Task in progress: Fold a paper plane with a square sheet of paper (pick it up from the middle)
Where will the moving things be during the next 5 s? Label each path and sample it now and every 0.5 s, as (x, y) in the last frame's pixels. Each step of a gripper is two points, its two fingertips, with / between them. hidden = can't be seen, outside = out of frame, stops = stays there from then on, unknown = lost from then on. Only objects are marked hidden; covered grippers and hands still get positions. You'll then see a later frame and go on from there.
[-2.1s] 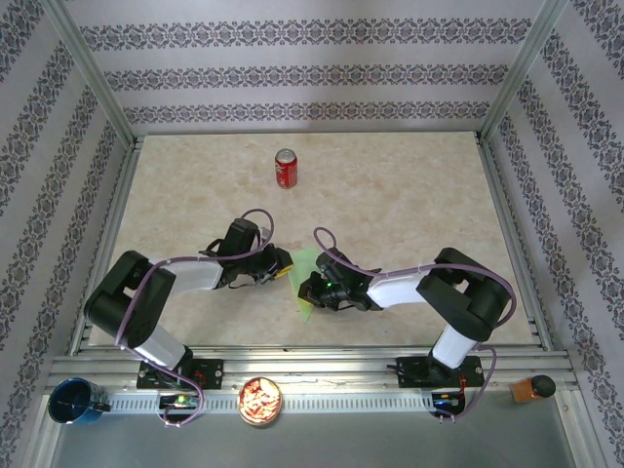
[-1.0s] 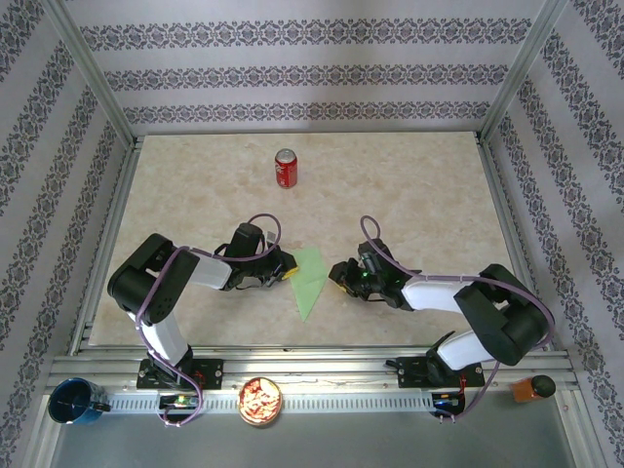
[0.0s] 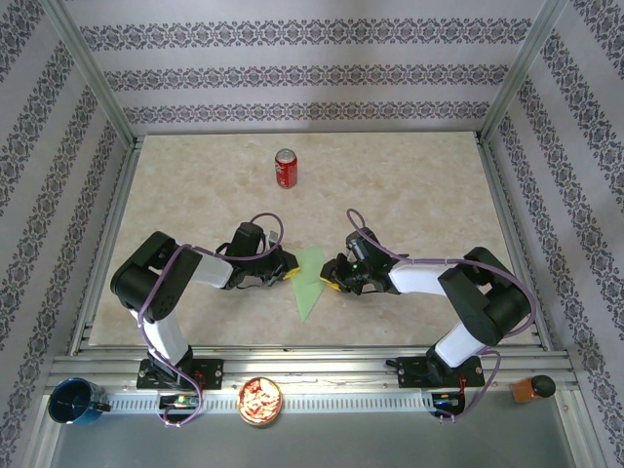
robot's right gripper: (321, 276)/(327, 280) (326, 272)/(332, 277) (327, 275)/(333, 279) (319, 278)/(325, 282) (324, 282)/(330, 286) (322, 284)/(328, 288) (321, 283)/(327, 287) (313, 277)/(319, 281) (317, 258)/(325, 264) (316, 257)/(320, 261) (317, 257)/(320, 258)

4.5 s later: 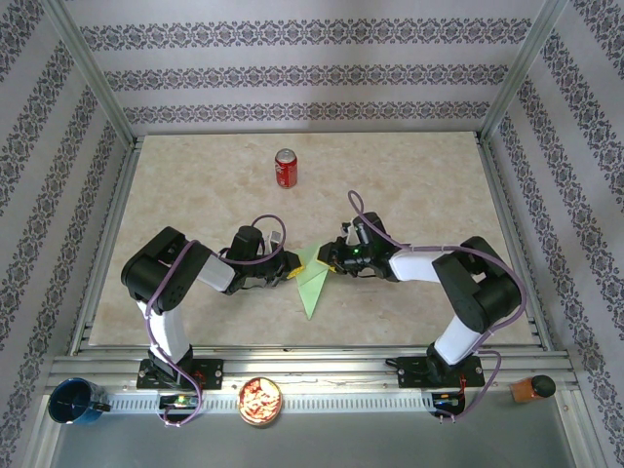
light green folded paper: (311, 274) (313, 274) (318, 273) (334, 270) (338, 270) stops
robot's left gripper: (303, 267)/(305, 266) (305, 268)/(306, 267) (297, 263)/(303, 260) (304, 282)/(316, 287) (321, 293)/(333, 303) (323, 287)/(333, 296) (320, 287)/(328, 294) (319, 286)/(327, 294) (318, 286)/(327, 295) (321, 288)/(326, 293) (323, 291)/(324, 291)
robot's right gripper: (316, 258)/(320, 261) (317, 256)/(320, 258) (326, 252)/(326, 253) (348, 261)/(348, 261) (351, 259)/(351, 260) (351, 259)/(351, 259) (353, 259)/(353, 260) (353, 260)/(354, 261) (353, 261)/(353, 261) (353, 261)/(353, 261) (352, 253)/(358, 262)

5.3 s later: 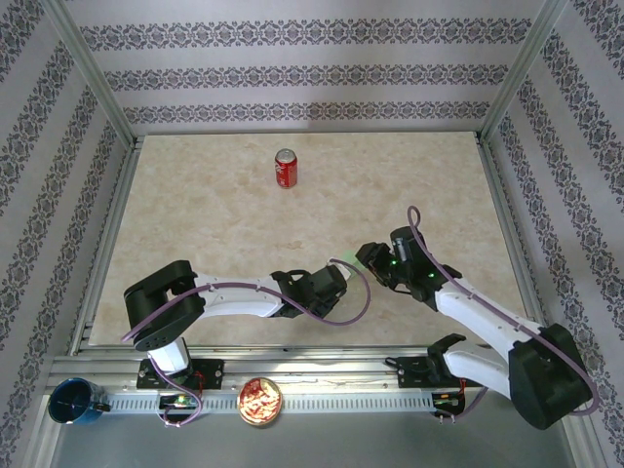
robot's left gripper: (325, 293)/(325, 294) (331, 299)/(331, 299) (334, 298)/(335, 298) (340, 301)/(340, 301) (342, 298)/(342, 298) (342, 297)/(342, 297) (342, 296)/(342, 296) (340, 295)/(340, 295) stops
robot's right gripper: (358, 255)/(368, 265) (367, 263)/(378, 274) (363, 272)/(372, 279) (361, 280)/(362, 281) (351, 280)/(352, 280) (347, 272)/(348, 273) (352, 268)/(352, 268) (343, 269)/(344, 269) (340, 267)/(341, 268) (342, 268)/(343, 269) (347, 266)/(347, 266)

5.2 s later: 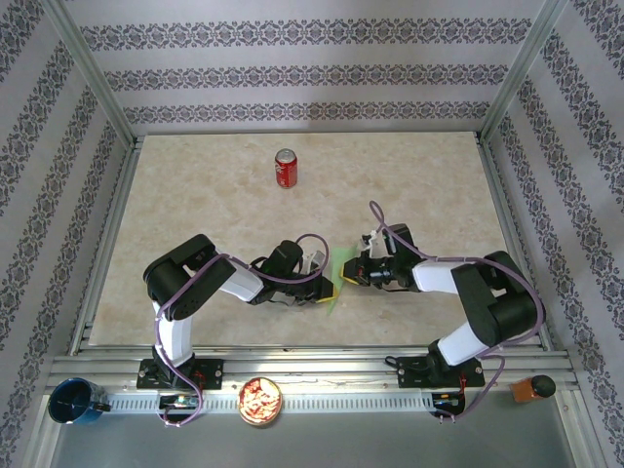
robot's left gripper: (336, 295)/(336, 295) (335, 294)/(336, 294) (335, 294)/(335, 294) (333, 296)/(335, 295) (332, 298)/(333, 298) (330, 302)/(331, 302) (330, 306)/(330, 306) (329, 307)/(331, 307) (329, 308)/(329, 308) (327, 299)/(330, 299) (340, 297)/(340, 297)

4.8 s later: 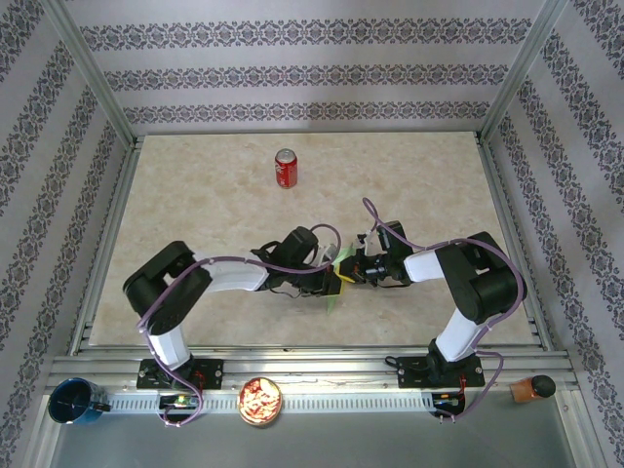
robot's left gripper: (342, 292)/(342, 292) (340, 299)/(341, 299) (336, 308)/(337, 308) (335, 311)/(335, 311) (320, 327)/(321, 327) (340, 289)/(341, 289) (335, 290)/(335, 290) (330, 295)/(330, 295) (326, 303)/(327, 303) stops

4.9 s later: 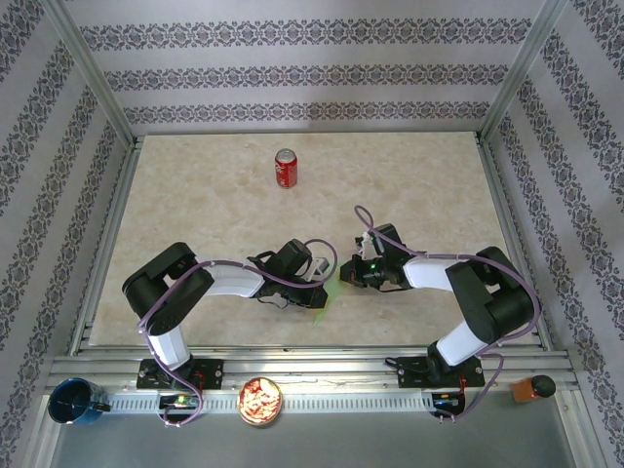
robot's left gripper: (325, 305)/(325, 305) (325, 305)/(325, 305) (324, 306)/(324, 306) (324, 306)/(324, 306) (321, 306)/(321, 306) (338, 291)/(339, 291) (335, 305)/(336, 305) (312, 320)/(314, 320) (299, 319)/(301, 319) (307, 292)/(313, 292) (313, 295)/(319, 294)
robot's right gripper: (339, 277)/(339, 277) (349, 267)/(349, 268) (361, 256)/(362, 257) (337, 272)/(339, 273) (339, 277)/(340, 277) (339, 277)/(340, 277) (339, 277)/(340, 277) (340, 277)/(340, 277) (339, 275)/(339, 275) (362, 264)/(364, 265) (362, 275)/(364, 276)

